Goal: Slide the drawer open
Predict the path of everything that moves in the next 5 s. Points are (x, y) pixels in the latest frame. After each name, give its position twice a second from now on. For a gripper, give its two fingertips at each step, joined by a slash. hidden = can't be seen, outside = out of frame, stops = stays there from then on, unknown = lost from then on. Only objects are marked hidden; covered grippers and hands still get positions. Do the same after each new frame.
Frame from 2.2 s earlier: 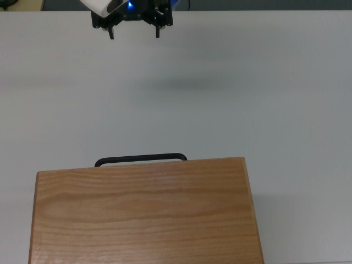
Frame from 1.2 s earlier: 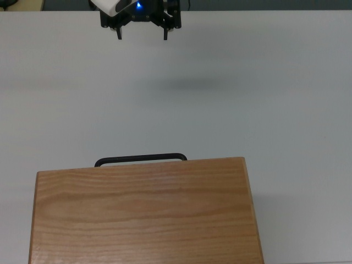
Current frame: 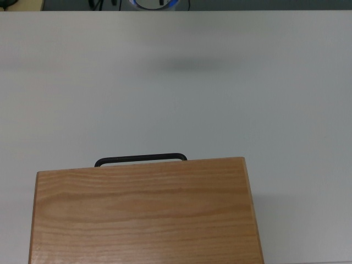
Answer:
black two-finger gripper: (114, 5)/(162, 4) (100, 9)/(148, 6) (93, 9)/(139, 3) (91, 6)/(135, 0) outside (117, 48)/(149, 73) (128, 64)/(149, 92) (128, 104)/(144, 130) (126, 132)/(134, 155) (128, 144)/(133, 163) (131, 159)/(133, 167)

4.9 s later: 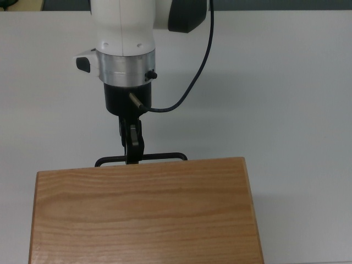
wooden drawer with black handle: (145, 226) (144, 212) (144, 186) (145, 146) (146, 121) stops
black two-finger gripper: (131, 157)/(133, 166) (132, 150)/(133, 158) (132, 128)/(134, 136) (134, 90)/(136, 97) (137, 59)/(142, 71) (137, 41)/(152, 62) (132, 28)/(156, 52) outside outside outside outside

